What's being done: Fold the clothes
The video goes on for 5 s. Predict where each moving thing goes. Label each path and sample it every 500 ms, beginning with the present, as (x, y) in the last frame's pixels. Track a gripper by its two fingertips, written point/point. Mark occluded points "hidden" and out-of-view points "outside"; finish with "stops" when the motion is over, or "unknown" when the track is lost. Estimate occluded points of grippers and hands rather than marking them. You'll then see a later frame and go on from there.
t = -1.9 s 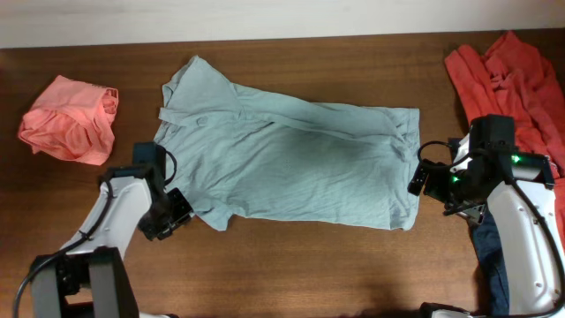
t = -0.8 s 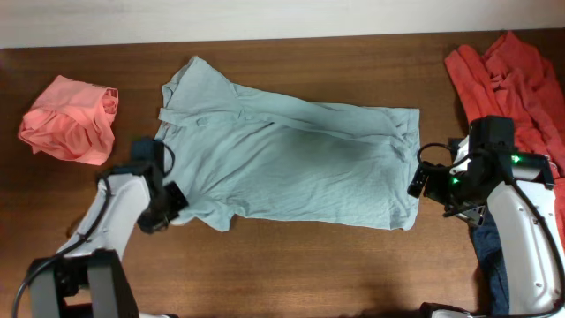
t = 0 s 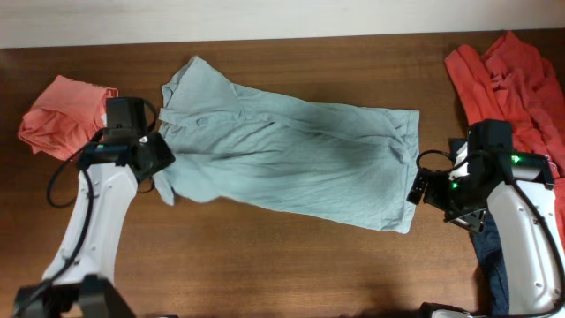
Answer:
robot's left gripper: (146, 163)/(158, 157) (143, 212)/(176, 197) (146, 215)/(177, 205) (156, 208)/(170, 204) (153, 199)/(167, 196) (157, 200)/(161, 199) (159, 166)/(159, 166) (153, 125)/(153, 125) (156, 125)/(156, 125) (156, 127)/(156, 127) (155, 133)/(155, 133)
robot's right gripper: (409, 197)/(450, 218) (409, 196)/(450, 215) (407, 193)/(448, 212) (407, 194)/(448, 212) (407, 194)/(448, 212) (407, 194)/(448, 212) (407, 197)/(448, 215) (403, 215)/(436, 231) (405, 220)/(432, 237) (389, 222)/(413, 234) (405, 236)/(405, 236)

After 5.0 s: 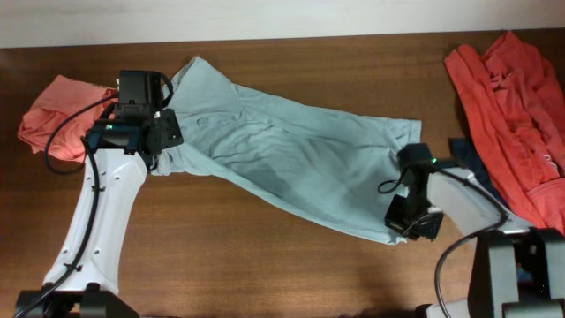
robot's left gripper: (155, 133)/(155, 133) (144, 131)/(144, 131) (155, 126)/(155, 126) (161, 111)/(161, 111) (171, 106)/(171, 106) (152, 100)/(191, 90) (141, 93)/(185, 86) (137, 81)/(185, 77) (142, 84)/(191, 82) (153, 89)/(198, 89) (147, 81)/(193, 82)
robot's right gripper: (405, 236)/(405, 236) (429, 211)/(430, 211) (426, 190)/(427, 190) (421, 177)/(421, 177) (420, 177)/(420, 177) (419, 181)/(430, 185) (414, 147)/(455, 161) (401, 146)/(440, 159) (406, 144)/(446, 155) (411, 154)/(447, 166) (401, 163)/(426, 170)

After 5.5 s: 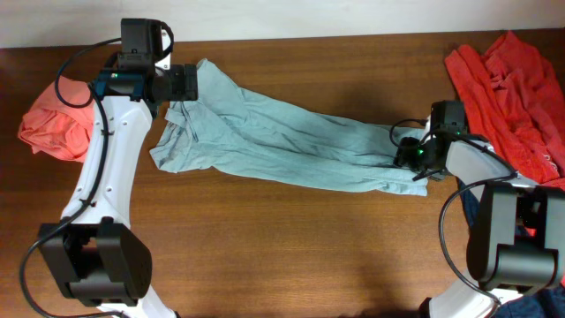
light teal T-shirt: (279, 143) (282, 144) (289, 147) (301, 149) (282, 143) (275, 141) stops
robot's right gripper: (399, 159)/(421, 168) (416, 168)/(416, 168) (427, 173)/(428, 173) (432, 170)/(433, 170) (360, 140)/(361, 140) (320, 129)/(322, 129) (283, 137)/(314, 133) (298, 124)/(330, 123) (309, 126)/(332, 129) (313, 123)/(336, 126) (323, 124)/(324, 124)

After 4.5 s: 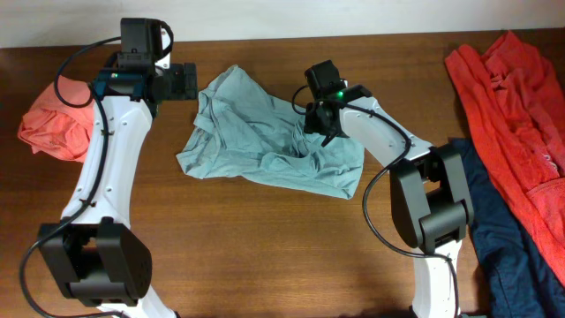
robot's left gripper: (141, 80)/(188, 80) (141, 80)/(188, 80) (141, 80)/(188, 80) (141, 80)/(188, 80) (141, 81)/(188, 81) (141, 81)/(188, 81) (141, 81)/(188, 81) (128, 93)/(179, 91) (111, 113)/(167, 107) (121, 109)/(176, 103) (174, 105)/(214, 112)
robot's right gripper: (313, 123)/(336, 126) (323, 124)/(324, 124) (318, 116)/(322, 116) (303, 114)/(323, 110) (304, 121)/(316, 118) (302, 104)/(303, 104) (266, 111)/(301, 103) (256, 119)/(295, 106) (262, 113)/(308, 94) (300, 101)/(349, 87) (344, 85)/(394, 80)

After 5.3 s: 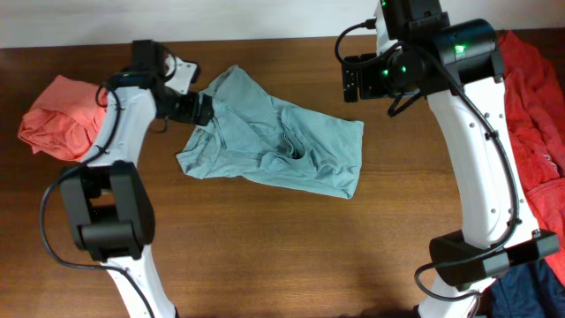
light teal T-shirt: (273, 140) (273, 140) (273, 140) (275, 141) (241, 134) (249, 133) (265, 142) (280, 147) stops
robot's left gripper: (178, 108)/(213, 114) (191, 121)/(220, 125) (203, 120)/(229, 124) (224, 129)/(224, 129) (183, 119)/(184, 119) (213, 96)/(214, 96) (267, 116)/(268, 116) (291, 127)/(297, 133) (303, 132)/(328, 161) (268, 67)/(307, 88) (134, 43)/(180, 36)
robot's right gripper: (346, 84)/(397, 80) (346, 84)/(397, 80) (347, 88)/(398, 84) (347, 88)/(398, 84) (348, 88)/(398, 84) (349, 86)/(400, 82) (422, 47)/(473, 59) (431, 49)/(479, 64) (432, 50)/(480, 64) (442, 49)/(490, 65) (343, 82)/(384, 78)

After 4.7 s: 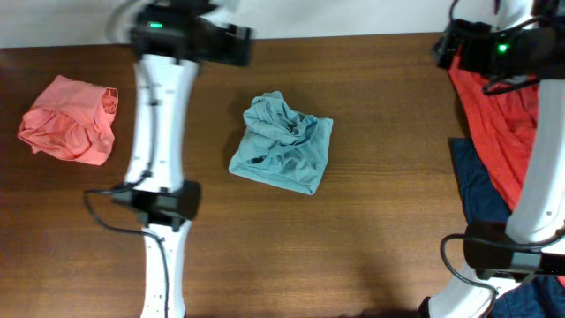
robot's left gripper: (199, 41)/(244, 47) (112, 47)/(157, 36) (109, 47)/(154, 36) (109, 47)/(154, 36) (109, 47)/(154, 35) (109, 47)/(154, 35) (108, 43)/(154, 32) (107, 40)/(153, 29) (107, 39)/(153, 28) (106, 36)/(152, 25) (98, 37)/(144, 26)
robot's right gripper: (424, 51)/(472, 62) (304, 107)/(337, 98) (254, 131)/(272, 115) (252, 131)/(267, 117) (260, 135)/(264, 131) (279, 142)/(279, 142) (315, 155)/(316, 155) (312, 165)/(313, 165) (301, 174)/(301, 174) (282, 165)/(315, 159) (272, 139)/(295, 137)

